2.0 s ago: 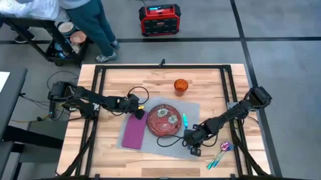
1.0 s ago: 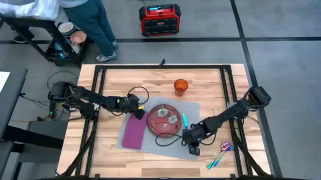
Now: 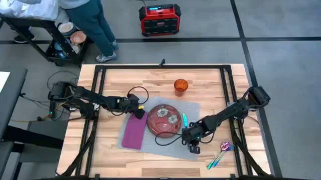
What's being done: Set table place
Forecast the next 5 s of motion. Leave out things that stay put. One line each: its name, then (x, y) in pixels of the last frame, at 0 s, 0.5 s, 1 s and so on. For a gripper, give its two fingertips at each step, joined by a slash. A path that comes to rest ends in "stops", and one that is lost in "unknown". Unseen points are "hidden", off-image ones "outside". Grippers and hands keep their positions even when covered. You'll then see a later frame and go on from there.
purple napkin: (134, 130) (134, 130) (134, 130) (134, 130) (135, 131) (136, 132) (137, 136) (138, 140) stops
left gripper: (139, 119)/(141, 118) (139, 119)/(141, 118) (139, 119)/(141, 118) (139, 119)/(141, 118) (140, 119)/(142, 119) (140, 121)/(142, 120) (137, 122)/(139, 122) (134, 123)/(136, 123) (131, 127)/(133, 127) stops
right gripper: (187, 136)/(189, 136) (187, 136)/(189, 136) (186, 136)/(189, 136) (184, 135)/(189, 136) (191, 139)/(197, 141) (202, 145)/(209, 149) (203, 147)/(209, 151) (203, 148)/(209, 154) (212, 149)/(217, 155) (218, 149)/(224, 155) (218, 149)/(223, 155)

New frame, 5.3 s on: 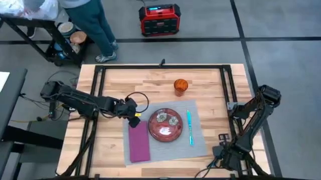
iridescent spoon: (219, 154) (219, 155) (220, 155) (221, 155) (222, 152) (222, 145) (205, 133) (197, 130) (202, 129) (203, 126) (200, 124)
left gripper: (132, 127)/(134, 127) (134, 126)/(136, 125) (134, 125)/(136, 124) (134, 125)/(136, 124) (134, 124)/(136, 124) (134, 124)/(136, 123) (135, 122)/(137, 121) (136, 120)/(138, 120) (137, 119)/(139, 118) (138, 120)/(140, 119) (138, 122)/(140, 121)
right gripper: (217, 150)/(223, 155) (216, 151)/(222, 156) (219, 152)/(222, 156) (220, 153)/(221, 156) (221, 151)/(222, 153) (221, 144)/(223, 146) (204, 132)/(205, 134) (196, 129)/(198, 131) (201, 128)/(203, 129) (202, 126)/(204, 126) (199, 125)/(201, 125)

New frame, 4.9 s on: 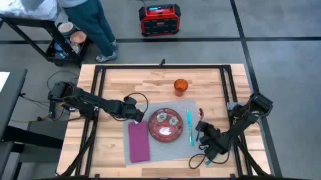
iridescent knife: (190, 128) (190, 128) (190, 128) (190, 128) (190, 128) (191, 129) (194, 133) stops
iridescent spoon: (200, 123) (200, 127) (199, 130) (197, 130) (197, 130) (199, 134) (203, 140) (205, 142) stops
left gripper: (138, 122)/(140, 122) (138, 122)/(140, 121) (138, 121)/(140, 120) (138, 121)/(140, 120) (137, 120)/(139, 120) (139, 120)/(141, 120) (143, 121)/(145, 121) (144, 124)/(146, 123) (141, 128)/(143, 128) stops
right gripper: (199, 125)/(201, 125) (199, 127)/(201, 127) (198, 129)/(200, 129) (197, 128)/(199, 129) (197, 128)/(199, 129) (200, 131)/(202, 132) (206, 134)/(209, 136) (207, 137)/(212, 141) (209, 133)/(214, 139) (212, 131)/(216, 138) (212, 131)/(216, 138)

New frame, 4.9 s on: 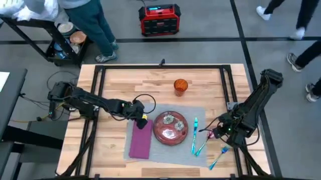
right gripper: (213, 130)/(217, 138) (210, 132)/(214, 138) (208, 137)/(211, 139) (208, 138)/(210, 138) (203, 132)/(205, 133) (201, 128)/(203, 129) (200, 128)/(204, 129) (207, 134)/(212, 137) (216, 143)/(221, 147) (218, 151)/(224, 154) (219, 150)/(222, 153)

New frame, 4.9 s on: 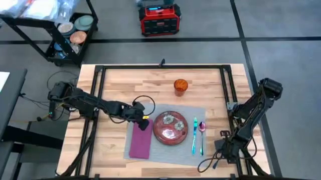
iridescent fork: (220, 156) (216, 148) (216, 141) (216, 141) (218, 138) (220, 136) (217, 138) (195, 128) (159, 120) (150, 134) (151, 135)
left gripper: (142, 130)/(144, 129) (142, 129)/(144, 129) (144, 129)/(146, 129) (144, 129)/(146, 129) (144, 129)/(146, 129) (144, 129)/(146, 128) (144, 129)/(146, 128) (140, 123)/(142, 123) (131, 114)/(133, 114) (125, 112)/(127, 111) (125, 112)/(127, 112)
right gripper: (219, 151)/(223, 154) (218, 147)/(219, 150) (217, 140)/(218, 142) (216, 139)/(218, 141) (218, 137)/(219, 139) (219, 135)/(220, 137) (218, 137)/(219, 139) (197, 127)/(198, 129) (160, 119)/(161, 121) (150, 131)/(152, 133) (151, 133)/(153, 134)

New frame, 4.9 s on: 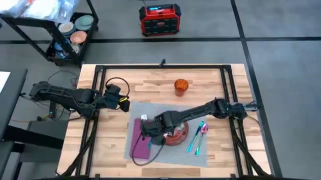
iridescent fork: (152, 134) (148, 138) (144, 141) (141, 140) (141, 137) (143, 138) stops
right gripper: (151, 132)/(153, 133) (148, 135)/(150, 136) (144, 138)/(146, 139) (141, 137)/(143, 138) (141, 134)/(143, 135) (142, 135)/(145, 136) (142, 133)/(147, 135) (149, 124)/(156, 127) (171, 127)/(177, 131) (195, 130)/(202, 136) (203, 134)/(210, 140)

